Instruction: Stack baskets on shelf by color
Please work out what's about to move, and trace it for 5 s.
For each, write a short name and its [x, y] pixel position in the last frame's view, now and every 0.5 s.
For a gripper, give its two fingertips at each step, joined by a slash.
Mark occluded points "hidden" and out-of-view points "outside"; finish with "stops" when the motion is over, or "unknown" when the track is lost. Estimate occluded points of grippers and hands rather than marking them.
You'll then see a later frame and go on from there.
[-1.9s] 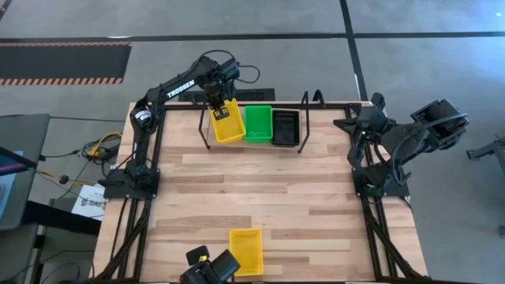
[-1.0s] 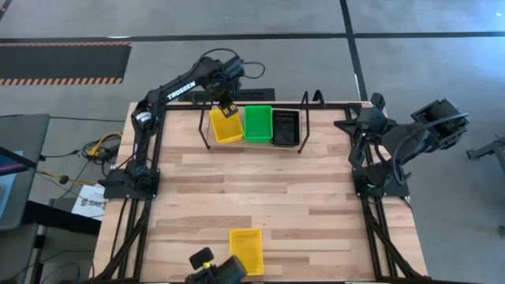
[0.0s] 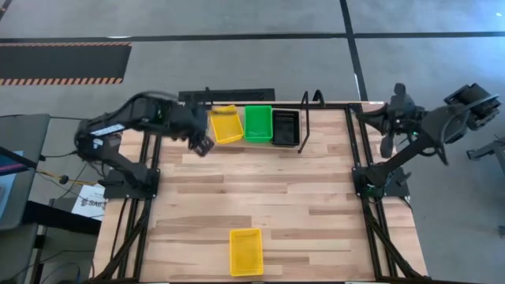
yellow basket: [246, 252] [246, 252] [246, 252] [246, 252] [246, 252] [246, 252] [246, 252] [246, 252] [245, 251] [243, 249] [256, 180]
robot's left gripper: [202, 127]/[205, 131] [222, 178]/[224, 182] [228, 208]/[229, 212] [244, 211]/[245, 215] [247, 203]/[247, 207] [247, 205]/[247, 209] [240, 221]/[241, 230] [236, 226]/[237, 237] [233, 226]/[234, 236] [240, 228]/[240, 230] [244, 164]/[244, 164]
robot's right gripper: [355, 118]/[355, 118] [355, 119]/[355, 119] [351, 122]/[351, 122] [351, 122]/[351, 122] [349, 123]/[349, 123] [348, 123]/[348, 123] [347, 127]/[347, 127] stops

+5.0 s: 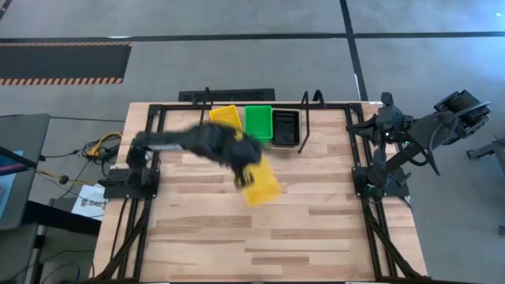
yellow basket: [256, 180] [238, 134] [227, 107] [226, 114] [224, 121] [224, 122] [224, 123] [225, 124] [224, 127] stops
robot's left gripper: [244, 164]/[244, 164] [219, 96]/[219, 96] [217, 92]/[217, 92] [219, 99]/[219, 99] [214, 109]/[214, 109] [214, 106]/[214, 106] [218, 107]/[218, 107] [217, 109]/[217, 109] [212, 117]/[212, 117] [219, 111]/[221, 114] [221, 94]/[224, 99]
robot's right gripper: [347, 129]/[347, 129] [347, 125]/[347, 124] [348, 119]/[348, 119] stops

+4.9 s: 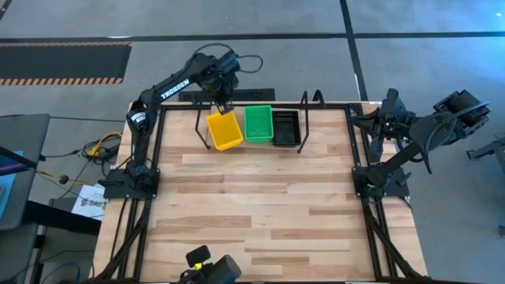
robot's left gripper: [221, 99]/[224, 104] [212, 93]/[214, 97] [201, 125]/[201, 125] [185, 180]/[185, 180] [179, 189]/[179, 189] [167, 189]/[167, 189] [168, 188]/[168, 188] [170, 188]/[170, 188] stops
robot's right gripper: [348, 120]/[348, 120] [349, 121]/[349, 121] [348, 131]/[348, 131] [319, 151]/[319, 151] [252, 145]/[252, 145] [220, 135]/[220, 135] [224, 139]/[224, 139] [223, 124]/[223, 124] [227, 117]/[227, 117] [226, 124]/[226, 124] [233, 112]/[233, 112]

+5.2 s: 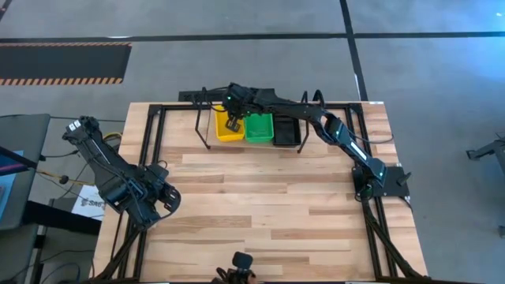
robot's left gripper: [174, 188]/[174, 188] [175, 187]/[175, 187] [176, 180]/[176, 180] [182, 183]/[182, 183] [184, 169]/[184, 169] [186, 173]/[186, 173] [185, 177]/[185, 177] [185, 175]/[185, 175] stops
robot's right gripper: [231, 111]/[231, 111] [226, 116]/[226, 116] [274, 110]/[274, 110] [333, 142]/[333, 142] [358, 152]/[358, 152] [377, 168]/[377, 168] [360, 174]/[360, 174] [349, 182]/[349, 182] [343, 179]/[343, 179] [343, 165]/[343, 165] [301, 151]/[301, 151]

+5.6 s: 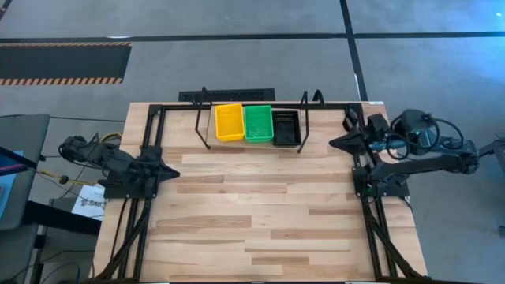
robot's left gripper: [181, 176]/[181, 176] [178, 170]/[178, 170] [185, 188]/[185, 188] [187, 183]/[187, 183] [183, 180]/[183, 180] [181, 171]/[181, 171] [177, 185]/[177, 185] [177, 185]/[177, 185] [178, 185]/[178, 185] [178, 187]/[178, 187] [176, 189]/[176, 189]
robot's right gripper: [330, 143]/[330, 143] [324, 143]/[324, 143] [320, 139]/[320, 139] [322, 134]/[322, 133] [330, 151]/[330, 149] [326, 151]/[325, 149] [331, 159]/[330, 156] [311, 148]/[310, 147] [285, 120]/[286, 120] [267, 125]/[267, 125] [228, 132]/[228, 132]

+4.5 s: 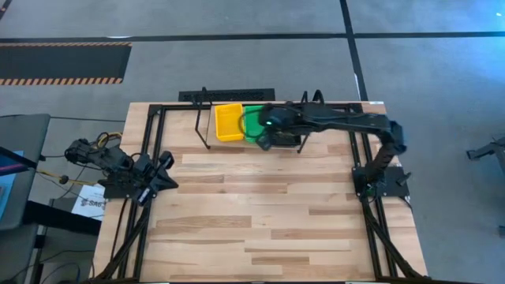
robot's right gripper: [267, 125]/[267, 125] [228, 132]/[228, 132] [229, 142]/[229, 142] [239, 131]/[239, 131] [243, 131]/[243, 131] [243, 135]/[243, 135] [240, 133]/[240, 133] [242, 137]/[242, 137] [230, 138]/[230, 138] [248, 129]/[248, 129] [253, 127]/[253, 127]

